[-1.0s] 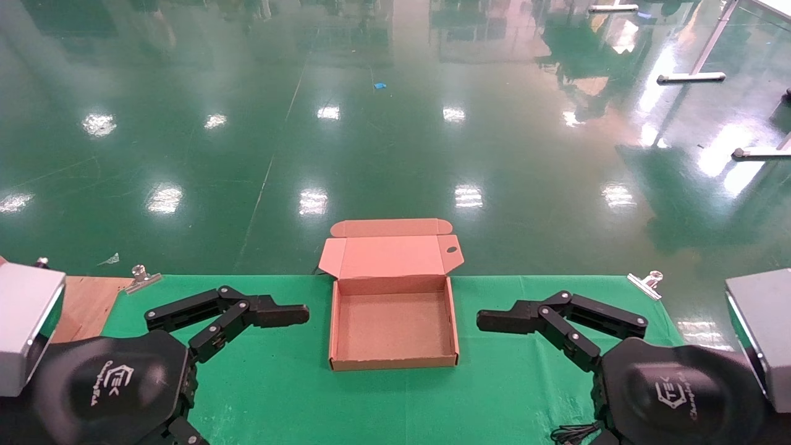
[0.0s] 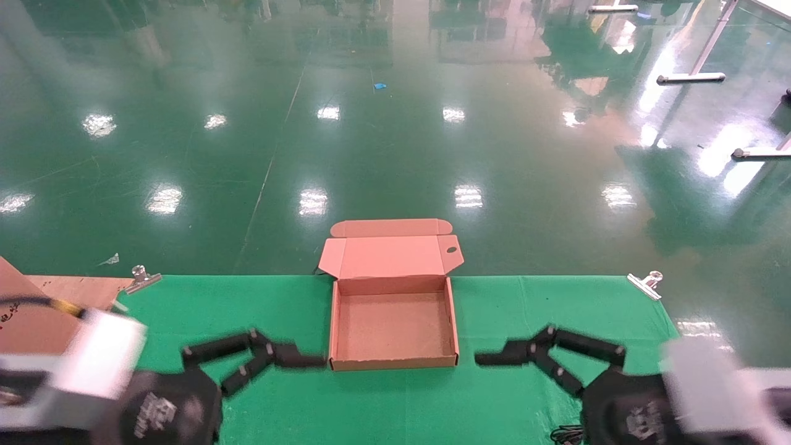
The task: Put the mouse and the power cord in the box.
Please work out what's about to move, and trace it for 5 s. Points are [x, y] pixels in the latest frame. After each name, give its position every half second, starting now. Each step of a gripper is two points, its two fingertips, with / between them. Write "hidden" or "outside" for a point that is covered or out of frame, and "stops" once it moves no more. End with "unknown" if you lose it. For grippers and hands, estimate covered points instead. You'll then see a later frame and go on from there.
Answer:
black wired mouse: [674, 428] [674, 428] [674, 428] [674, 428] [674, 428] [674, 428] [674, 428] [634, 382] [573, 311] [521, 287] [503, 289]
black bundled power cord: hidden hidden hidden hidden hidden hidden hidden hidden [269, 330] [330, 279] [366, 272]
robot's left gripper: outside/[308, 381] outside/[227, 428] outside/[203, 436] outside/[202, 437] outside/[198, 441] outside outside [191, 420]/[197, 409] [258, 284]/[262, 274] [308, 240]/[312, 230] [365, 250]/[365, 241]
robot's right gripper: outside/[485, 405] outside/[550, 408] outside/[577, 399] [614, 430]/[585, 383] [620, 436]/[593, 392] [617, 444]/[598, 414] [611, 428]/[605, 417] [583, 393]/[581, 389] [506, 286]/[504, 282] [474, 255]/[472, 251] [506, 283]/[504, 279]

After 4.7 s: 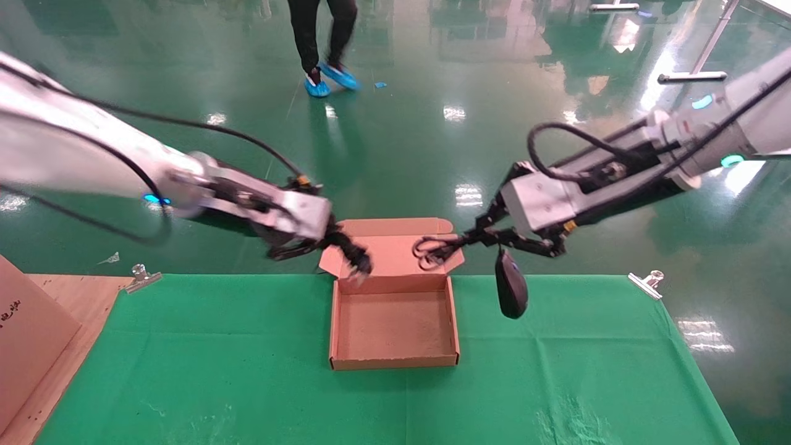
black wired mouse: [501, 277] [505, 296] [509, 316] [501, 327] [444, 304] [398, 306] [383, 345] [395, 341] [399, 341] stops
black bundled power cord: [355, 258] [374, 281] [394, 304] [409, 322] stops
robot's left gripper: [330, 232]/[333, 223] [386, 278]/[386, 269] [400, 299]/[400, 290] [399, 288]/[397, 270] [348, 293]/[340, 256] [263, 318]/[253, 268] [251, 327]/[240, 276] [250, 327]/[240, 276] [250, 327]/[239, 276] [258, 327]/[247, 275] [283, 328]/[270, 272]
robot's right gripper: [482, 261]/[481, 258] [520, 296]/[518, 292] [523, 308]/[522, 305] [503, 311]/[501, 307] [444, 285]/[442, 282] [386, 297]/[385, 294] [401, 328]/[400, 325] [412, 334]/[411, 331] [416, 340]/[416, 336] [411, 353]/[410, 337] [390, 382]/[397, 344]

